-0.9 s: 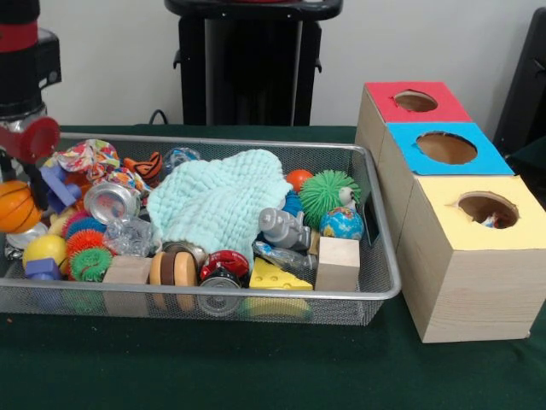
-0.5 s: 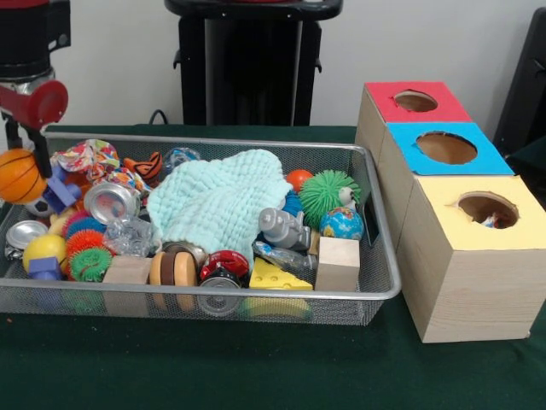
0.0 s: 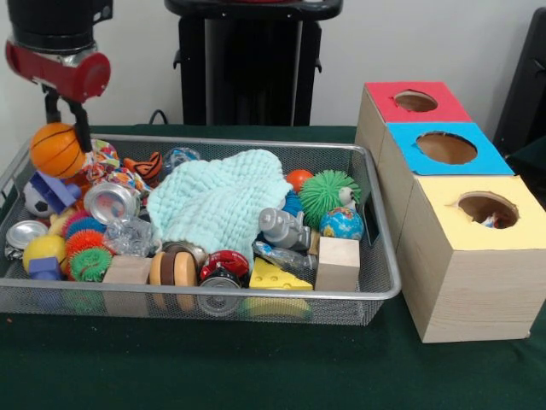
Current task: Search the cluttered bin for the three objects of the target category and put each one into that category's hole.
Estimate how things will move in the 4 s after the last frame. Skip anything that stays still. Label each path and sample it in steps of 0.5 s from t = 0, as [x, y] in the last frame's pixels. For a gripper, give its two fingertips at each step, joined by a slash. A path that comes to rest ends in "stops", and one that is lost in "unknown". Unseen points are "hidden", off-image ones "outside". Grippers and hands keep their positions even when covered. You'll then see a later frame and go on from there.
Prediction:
small orange basketball: [57, 150] [136, 140] [170, 136] [203, 126] [258, 93] [303, 56] [333, 28] [370, 7] hidden
gripper: [66, 147]/[53, 141] [143, 137]/[130, 132] [175, 132]/[162, 127] [209, 123]/[197, 117] [263, 91]/[251, 85] [312, 53]/[300, 47] [346, 25]/[333, 19] [369, 6]/[357, 0] outside

